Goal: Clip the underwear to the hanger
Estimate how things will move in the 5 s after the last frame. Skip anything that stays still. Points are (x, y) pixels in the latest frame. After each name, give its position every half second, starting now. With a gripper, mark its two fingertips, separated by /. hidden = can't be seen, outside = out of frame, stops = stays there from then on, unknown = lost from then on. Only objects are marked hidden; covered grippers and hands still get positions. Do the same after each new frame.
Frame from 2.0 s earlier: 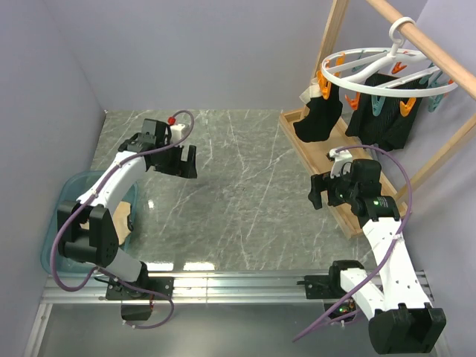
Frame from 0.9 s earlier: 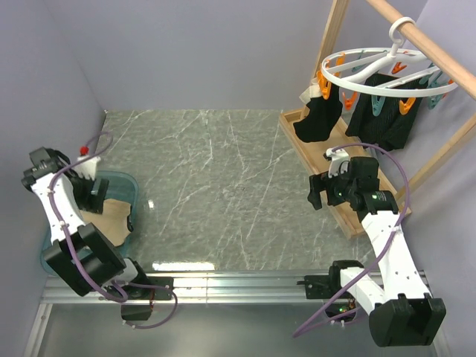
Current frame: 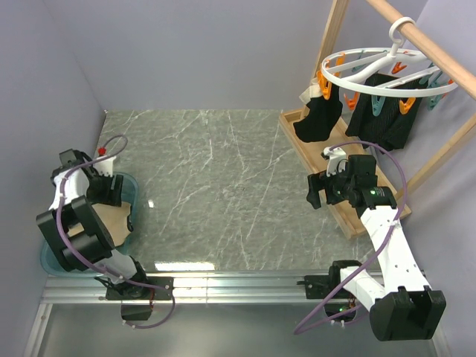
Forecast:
beige underwear with dark trim: (103, 223) (103, 223) (109, 195) (175, 181) (223, 212) (211, 206) (204, 202) (201, 202) (200, 202) (205, 192) (213, 213)
robot's left gripper: (102, 202)/(120, 205) (113, 208)/(117, 209) (100, 169)/(100, 169) (181, 146)/(181, 146) (227, 200)/(227, 200) (198, 174)/(198, 174) (186, 174)/(188, 175) (167, 166)/(181, 169) (158, 166)/(174, 168) (154, 163)/(170, 167) (151, 164)/(168, 165)
robot's right gripper: (308, 198)/(329, 189) (308, 198)/(329, 190) (307, 196)/(329, 188) (307, 194)/(329, 185) (309, 195)/(331, 187) (303, 198)/(324, 189) (274, 196)/(288, 190) (228, 214)/(239, 211) (215, 215)/(223, 213) (213, 191)/(213, 191) (230, 243)/(230, 243)

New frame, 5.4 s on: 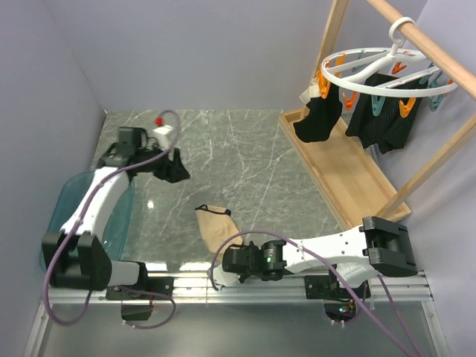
beige underwear with dark trim: (219, 232) (220, 235) (221, 237) (233, 216) (234, 215) (235, 216) (235, 216) (235, 216) (235, 216) (235, 217) (229, 220)
robot's left gripper: (179, 170)/(190, 176) (220, 198)/(227, 208) (226, 211)/(227, 214) (216, 175)/(216, 175) (202, 196)/(202, 196) (205, 191)/(205, 191) (208, 184)/(208, 184) stops
robot's right gripper: (246, 252)/(246, 252) (246, 263)/(246, 263) (247, 264)/(247, 264) (259, 250)/(259, 250) (273, 255)/(263, 234) (241, 211)/(253, 193) (234, 214)/(248, 204) (229, 211)/(237, 206) (230, 208)/(237, 203) (235, 209)/(235, 209) (219, 223)/(219, 223)

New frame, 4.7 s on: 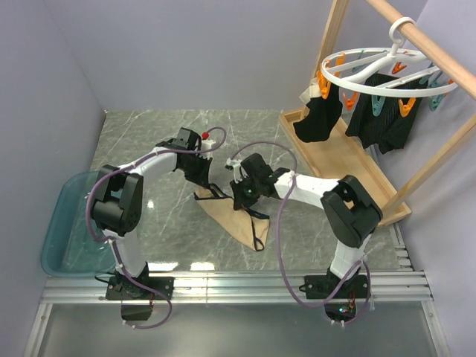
beige underwear with dark trim: (236, 217) (224, 222) (225, 222) (225, 222) (225, 222) (232, 212) (228, 185) (224, 208) (225, 225) (230, 216) (230, 215)
robot's left gripper: (208, 186)/(208, 186) (203, 183)/(203, 183) (197, 175)/(205, 177) (196, 179)/(204, 183) (201, 183)/(209, 187) (206, 178)/(206, 178) (190, 159)/(190, 159) (176, 184)/(176, 184) (189, 202)/(189, 202) (196, 177)/(204, 180) (179, 134)/(200, 145)
robot's right gripper: (234, 208)/(234, 208) (212, 256)/(216, 245) (251, 202)/(260, 198) (263, 217)/(272, 216) (263, 219)/(264, 219) (271, 207)/(271, 207) (273, 171)/(273, 171) (265, 208)/(265, 208) (265, 212)/(265, 212) (268, 207)/(275, 205) (279, 179)/(294, 171)

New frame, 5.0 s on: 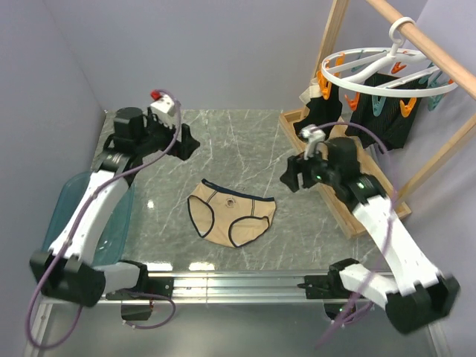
black pinstriped underwear: (385, 114) (385, 114) (385, 114) (385, 114) (385, 112) (383, 108) (376, 93) (370, 91) stops
robot's left gripper: (177, 131)/(199, 143) (212, 118)/(230, 134) (293, 106)/(307, 124) (318, 98)/(331, 111) (326, 88)/(336, 99) (331, 95)/(333, 97) (335, 108)/(338, 110) (335, 106)/(338, 109) (335, 107)/(337, 110) (335, 107)/(337, 110) (332, 106)/(340, 114)
robot's right gripper: (281, 178)/(297, 168) (314, 156)/(341, 149) (323, 121)/(343, 122) (316, 102)/(330, 105) (324, 96)/(338, 100) (329, 97)/(342, 100) (329, 96)/(343, 101) (333, 96)/(342, 100) (341, 97)/(341, 97) stops

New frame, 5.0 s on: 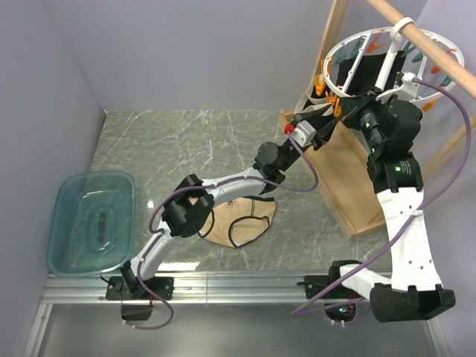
black underwear with cream waistband: (318, 114) (324, 118) (324, 118) (326, 119) (325, 116) (324, 117) (321, 113) (322, 115) (322, 117) (321, 119) (321, 121)
black pinstriped underwear: (373, 91) (383, 94) (381, 93) (382, 94) (382, 94) (380, 92) (367, 85) (368, 88) (370, 90) (369, 90) (372, 96)
robot's left gripper: (331, 106)/(341, 115) (336, 108)/(344, 117) (340, 97)/(352, 110) (338, 100)/(350, 113) (344, 108)/(353, 120) (349, 111)/(351, 114) (349, 116)/(351, 119) (350, 114)/(352, 117) (350, 115)/(352, 118) (349, 114)/(351, 118) (345, 117)/(354, 133)
robot's right gripper: (343, 98)/(343, 98) (344, 98)/(344, 98) (347, 96)/(347, 96) (348, 98)/(348, 98) (346, 98)/(346, 98) (343, 101)/(351, 103) (344, 104)/(366, 107) (343, 112)/(365, 115) (341, 110)/(359, 112) (343, 107)/(353, 108) (350, 101)/(350, 101)

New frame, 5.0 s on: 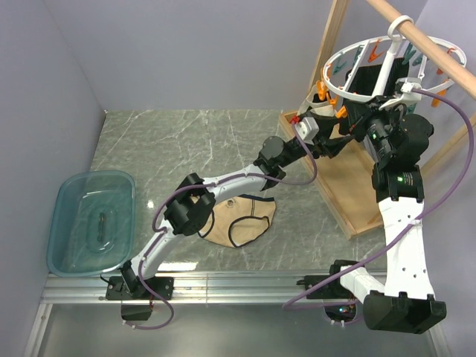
beige underwear with dark trim: (230, 215) (230, 215) (230, 215) (230, 215) (231, 212) (244, 202) (273, 177) (294, 158) (300, 154) (307, 151) (309, 150)
robot's left gripper: (344, 118)/(354, 135) (284, 139)/(296, 154) (207, 181)/(224, 184) (200, 189)/(213, 191) (209, 186)/(214, 187) (241, 175)/(241, 175) (276, 147)/(276, 147) (298, 134)/(298, 134) (311, 130)/(311, 130) (320, 128)/(320, 128) (326, 125)/(326, 125)

